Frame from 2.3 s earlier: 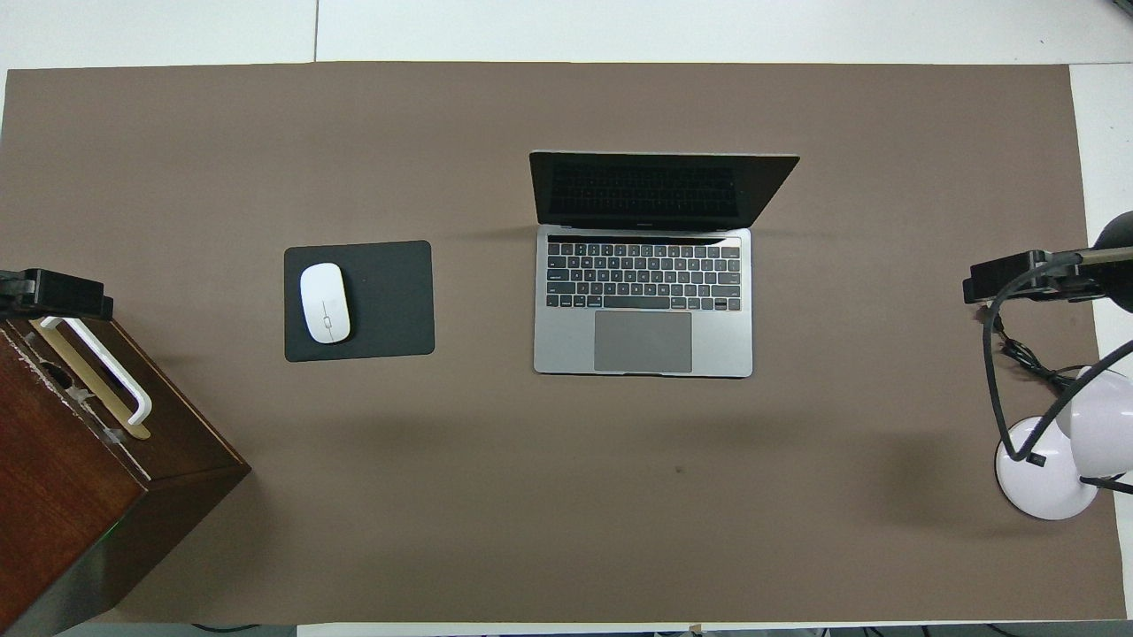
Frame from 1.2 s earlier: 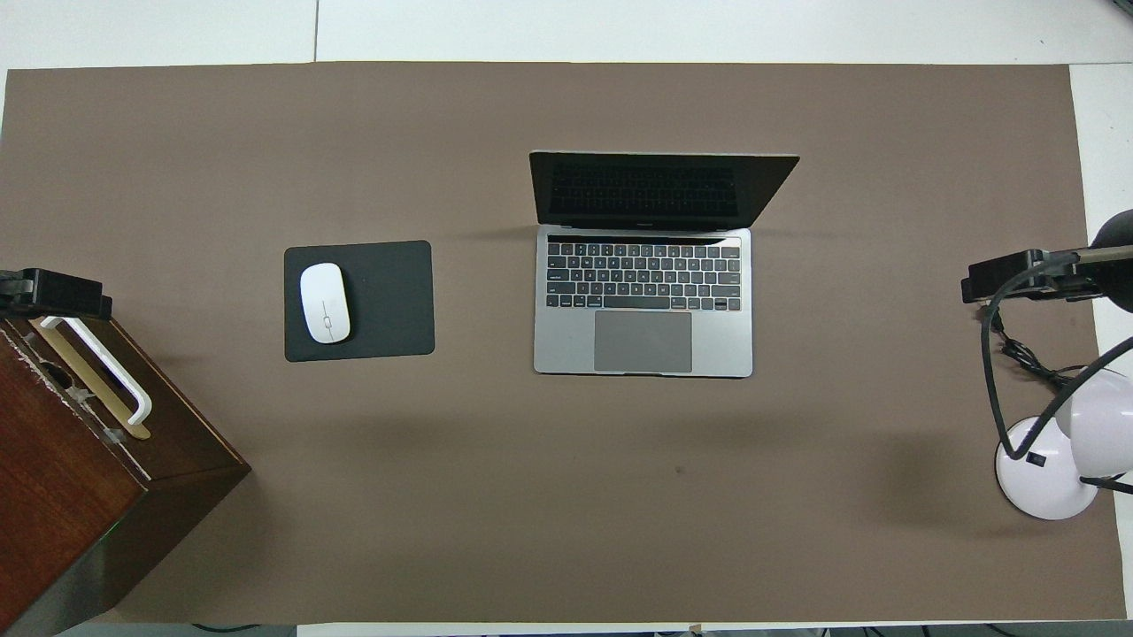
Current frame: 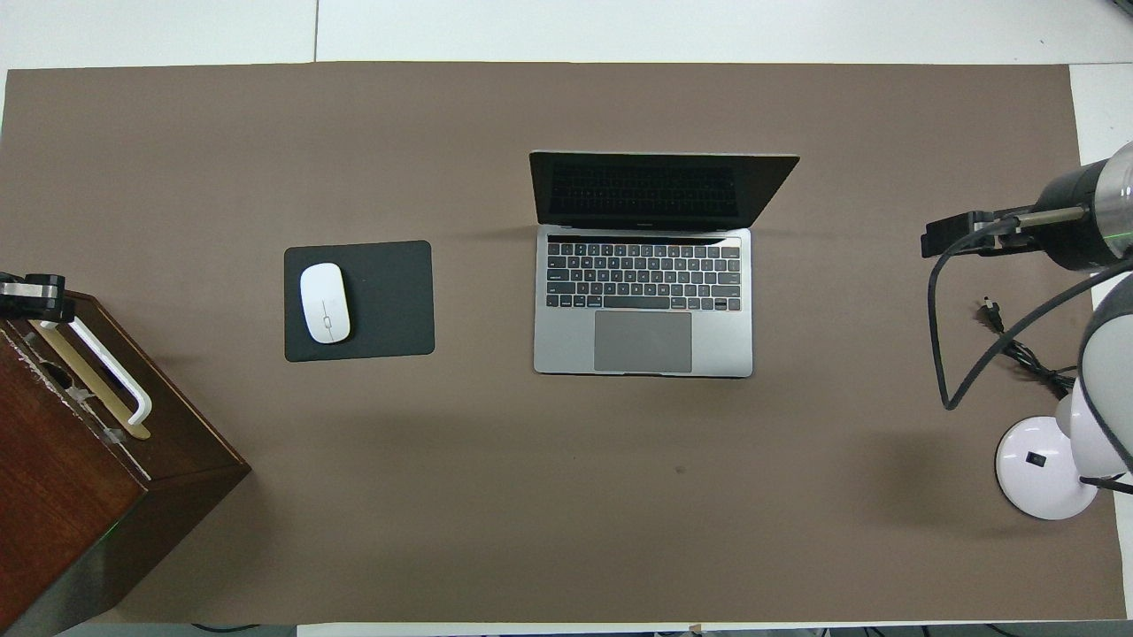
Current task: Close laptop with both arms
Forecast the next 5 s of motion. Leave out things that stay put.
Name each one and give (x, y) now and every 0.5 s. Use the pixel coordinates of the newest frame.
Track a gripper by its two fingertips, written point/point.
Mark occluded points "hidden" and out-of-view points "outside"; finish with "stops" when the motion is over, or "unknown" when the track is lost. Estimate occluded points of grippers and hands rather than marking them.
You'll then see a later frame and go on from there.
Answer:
robot's left gripper: (62, 308)/(60, 308) (72, 269)/(71, 269) (122, 282)/(121, 282) (253, 326)/(253, 326) (358, 345)/(357, 345) (442, 358)/(442, 358) (502, 348)/(501, 348) (544, 343)/(544, 343) (554, 344)/(553, 344) (559, 341)/(558, 341) (562, 338)/(562, 337)
robot's right gripper: (1004, 243)/(928, 246) (949, 220)/(931, 221) (916, 172)/(915, 172) (854, 121)/(854, 121) (812, 110)/(811, 110) (750, 94)/(750, 94) (737, 109)/(736, 109) (731, 117)/(730, 117) (727, 120)/(726, 120) stops

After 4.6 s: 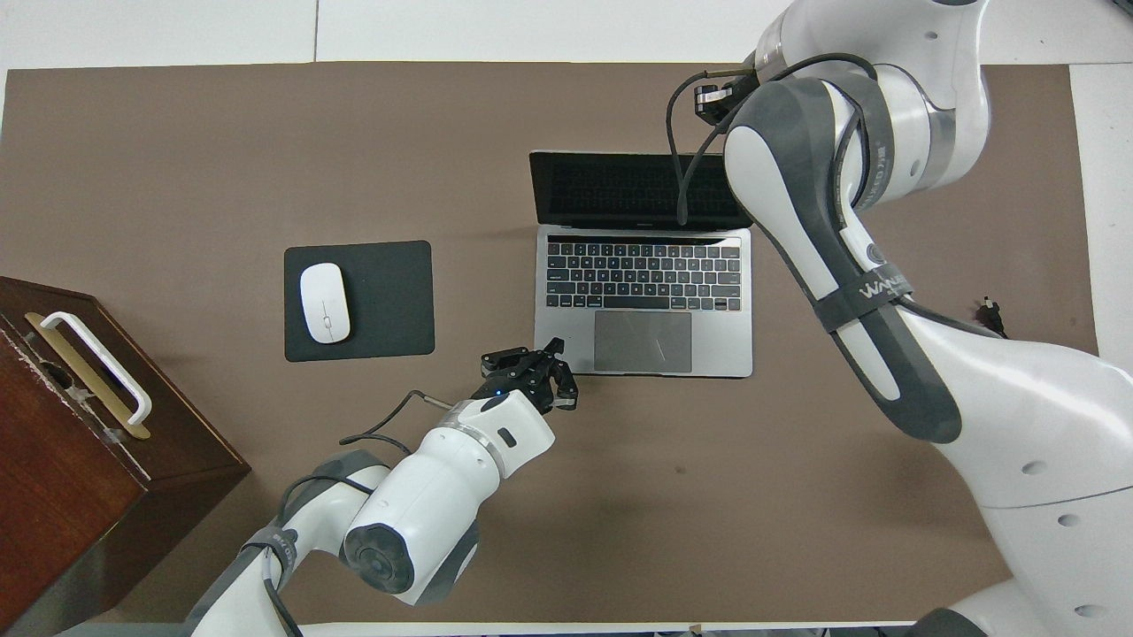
silver laptop: (651, 264) (651, 264) (651, 264) (651, 264) (651, 264) (651, 264) (651, 271) (648, 286) (646, 298) stops
robot's right gripper: (721, 124)/(720, 124) (720, 125)/(720, 125) (720, 125)/(719, 125) (720, 126)/(719, 126) (718, 128)/(717, 128) (715, 145)/(714, 145) (699, 175)/(698, 175) (681, 201)/(680, 200) (668, 222)/(668, 222) (666, 239)/(665, 239) (656, 253)/(655, 253)

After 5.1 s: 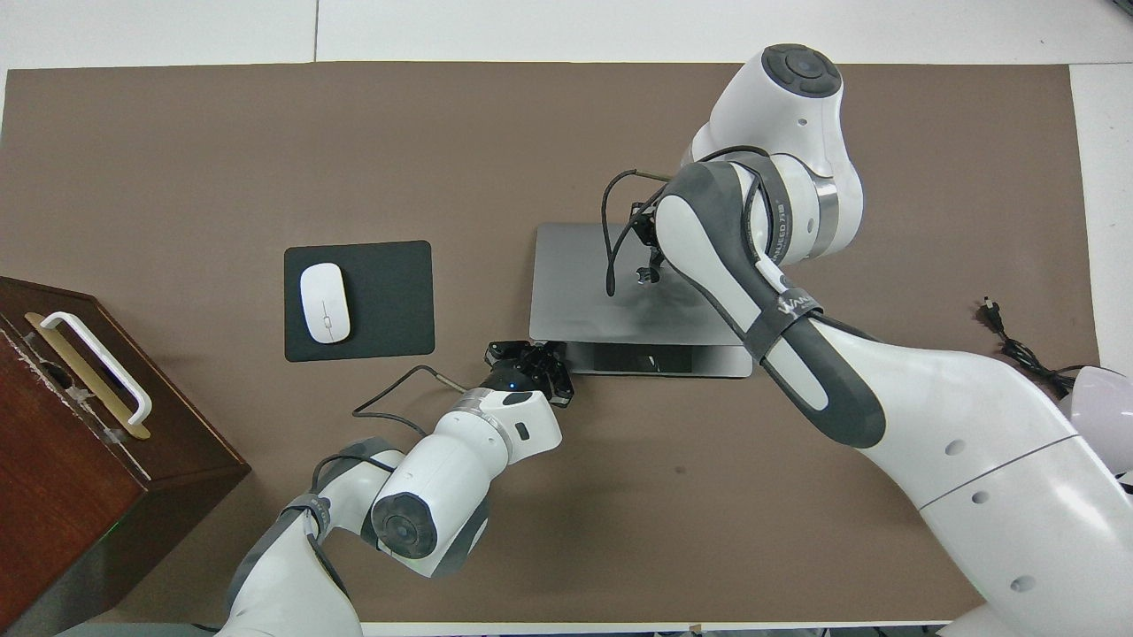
robot's left gripper: (556, 338)/(556, 338) (556, 338)/(556, 338) (556, 338)/(556, 338) (556, 338)/(556, 338) (553, 336)/(553, 336) (540, 334)/(540, 333) (522, 364)/(522, 364) (464, 404)/(463, 404) (354, 424)/(353, 424) (201, 400)/(174, 395) (159, 386)/(66, 377)
robot's right gripper: (655, 255)/(655, 255) (653, 260)/(653, 260) (650, 262)/(649, 261) (657, 240)/(657, 240) (676, 228)/(675, 228) (720, 217)/(719, 217) (755, 218)/(755, 218) (808, 234)/(808, 234) (843, 279)/(843, 279) (887, 292)/(845, 294) (926, 276)/(840, 280)

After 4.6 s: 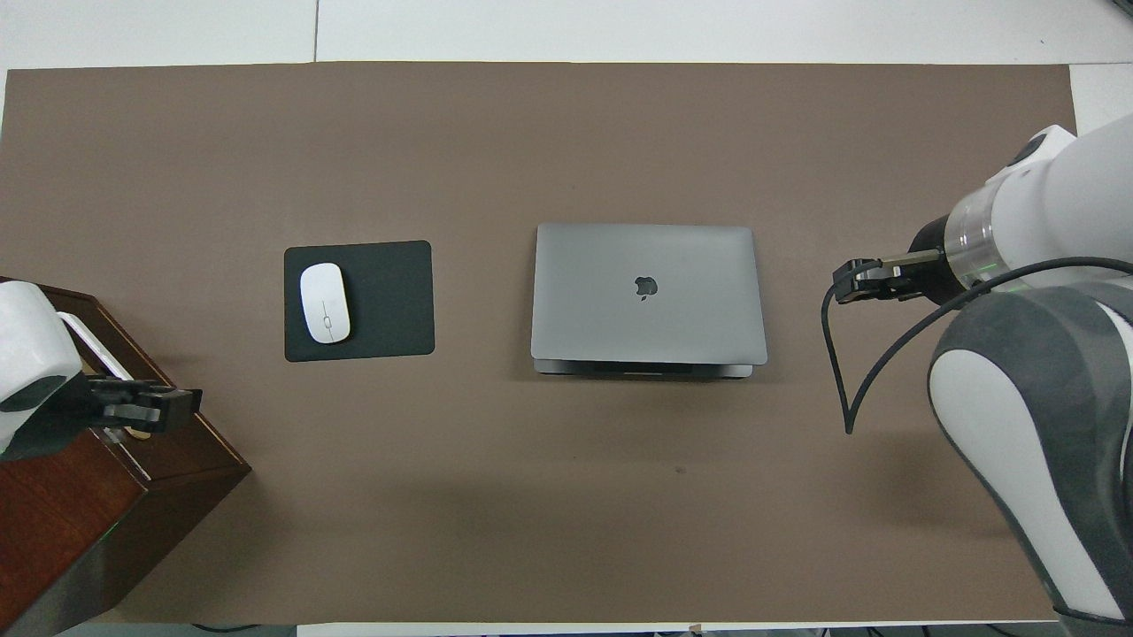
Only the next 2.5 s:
robot's left gripper: (189, 396)/(148, 389) (151, 382)/(57, 375) (102, 329)/(7, 329) (111, 306)/(17, 308) (79, 314)/outside (82, 313)/outside
robot's right gripper: (896, 290)/(843, 293) (930, 274)/(843, 278) (959, 266)/(868, 271) (994, 256)/(897, 259) (1059, 252)/(958, 248) (1092, 255)/(990, 248)

